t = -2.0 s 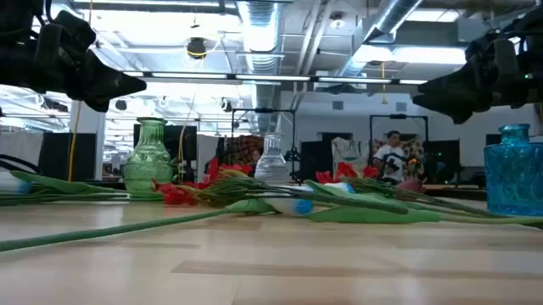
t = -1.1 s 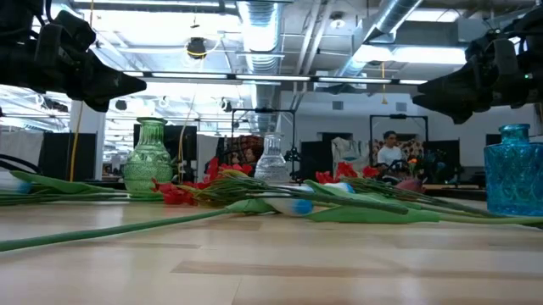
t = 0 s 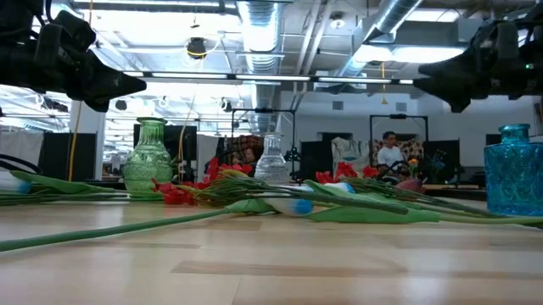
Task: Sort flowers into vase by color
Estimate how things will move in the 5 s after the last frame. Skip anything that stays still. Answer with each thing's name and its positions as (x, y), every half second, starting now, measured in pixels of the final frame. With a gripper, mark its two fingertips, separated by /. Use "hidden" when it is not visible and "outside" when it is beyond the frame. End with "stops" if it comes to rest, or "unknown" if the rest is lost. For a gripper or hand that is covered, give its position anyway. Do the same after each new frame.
red flower bunch: (393, 188) (393, 188) (393, 188) (393, 188) (393, 188) (393, 188) (393, 188) (390, 189) (380, 184) (359, 149) (329, 58)
robot's right gripper: (420, 83)/(414, 96) (422, 63)/(416, 81) (400, 44)/(399, 63) (371, 69)/(380, 89) (353, 113)/(370, 130) (364, 167)/(383, 173) (374, 207)/(392, 208) (379, 214)/(389, 214) (384, 214)/(385, 214) (372, 164)/(374, 164) (323, 64)/(324, 65)

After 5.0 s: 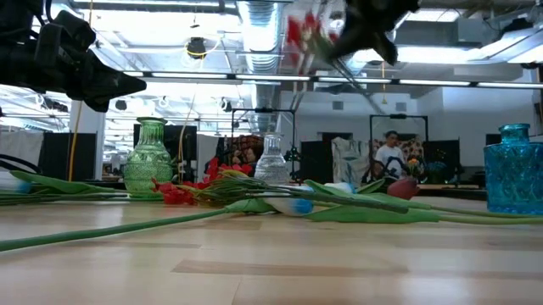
red flower bunch: (329, 58) (293, 46) (277, 50) (271, 61) (271, 61) (266, 85) (256, 98) stops
robot's left gripper: (144, 87)/(144, 87) (144, 87)/(144, 87) (144, 88)/(144, 88) (144, 88)/(144, 88) (144, 88)/(144, 88) (144, 88)/(144, 88) (145, 88)/(145, 88) (146, 66)/(142, 59) (130, 79)/(126, 70) (116, 129)/(113, 124) (108, 166)/(109, 165)
robot's right gripper: (323, 64)/(324, 65) (286, 29)/(287, 30) (278, 55)/(279, 56) (271, 74)/(273, 75) (272, 74)/(274, 75) (270, 79)/(277, 82) (268, 77)/(282, 83) (290, 53)/(303, 61) (316, 33)/(326, 43) (316, 27)/(324, 40) (316, 28)/(324, 40)

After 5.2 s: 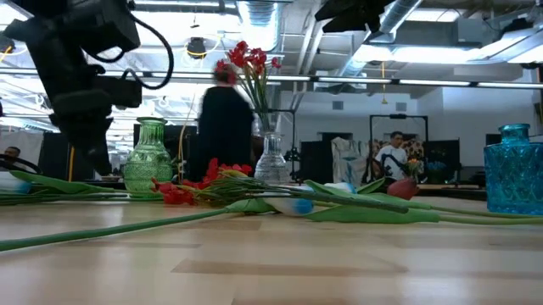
blue and white tulip: (89, 188) (89, 187) (86, 185) (86, 164) (102, 116) (128, 76) (142, 66) (147, 62) (152, 59) (179, 48) (231, 30)
robot's left gripper: (105, 176)/(105, 177) (97, 198)/(97, 200) (97, 195)/(97, 195) (85, 183)/(85, 183) (129, 113)/(129, 111) (147, 93)/(148, 91) (170, 76)/(171, 73) (173, 73)/(173, 71) (172, 74)/(173, 71) (192, 62)/(194, 43) (209, 9)/outside
robot's right gripper: (316, 28)/(324, 41) (316, 28)/(324, 41) (316, 28)/(324, 40) (316, 15)/(320, 32) (292, 15)/(292, 29) (215, 37)/(221, 28) (173, 82)/(181, 62) (191, 108)/(195, 88) (193, 100)/(194, 95) (199, 94)/(199, 92) (246, 84)/(246, 84)

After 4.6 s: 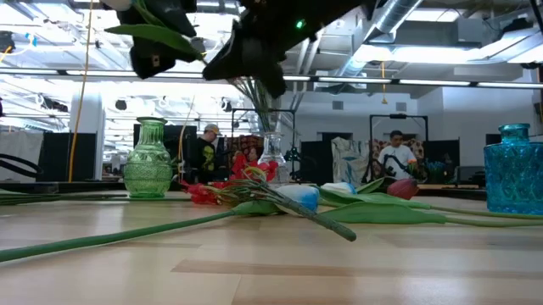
blue and white tulip: (187, 46) (243, 26) (324, 11) (426, 9) (447, 18) (452, 25) (454, 38) (450, 53) (447, 55) stops
robot's left gripper: (197, 57)/(197, 37) outside outside (204, 28)/(200, 13) (220, 50)/(217, 36) (223, 53)/(221, 39) stops
robot's right gripper: (206, 88)/(207, 87) (258, 84)/(258, 83) (328, 37)/(329, 37) (393, 1)/(393, 2) (420, 9)/(420, 10) (434, 17)/(435, 18) (437, 43)/(438, 44) (441, 75)/(442, 76) (441, 79)/(441, 80) (443, 73)/(444, 80) (456, 53)/(450, 70)

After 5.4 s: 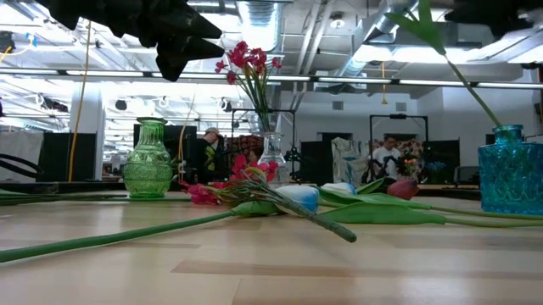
blue and white tulip: (410, 201) (410, 201) (410, 201) (410, 201) (410, 201) (410, 201) (411, 201) (413, 201) (415, 202) (417, 130) (445, 72)
robot's right gripper: (457, 9)/(448, 28) outside outside outside/(409, 16) (414, 127)/(416, 131) (412, 211)/(419, 203) (403, 221)/(411, 214) (411, 230)/(418, 224) (418, 229)/(419, 228) (416, 153)/(416, 154) (431, 15)/(431, 16)

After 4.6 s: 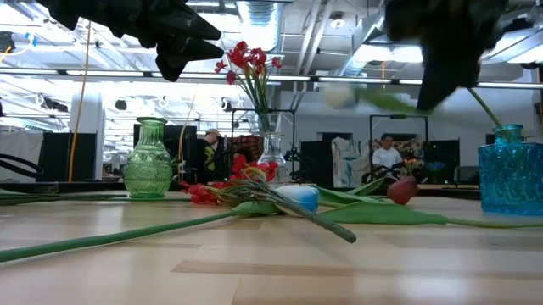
blue and white tulip: (447, 58) (447, 58) (447, 58) (447, 58) (447, 58) (447, 58) (447, 58) (447, 58) (459, 67) (471, 76) (470, 76)
blue and white tulip: (417, 112) (452, 62) (487, 13) (481, 20) (476, 20) (472, 19) (471, 25) (466, 44) (468, 58) (471, 72) (470, 73)
blue glass vase: (512, 173) (512, 173) (512, 173) (512, 173) (512, 173) (512, 173) (512, 173) (512, 173) (525, 172) (539, 170) (538, 170)
robot's right gripper: (422, 125)/(423, 126) outside outside outside outside outside outside (464, 32)/(464, 32) (465, 66)/(465, 67) (469, 80)/(469, 80) (468, 79)/(468, 79)

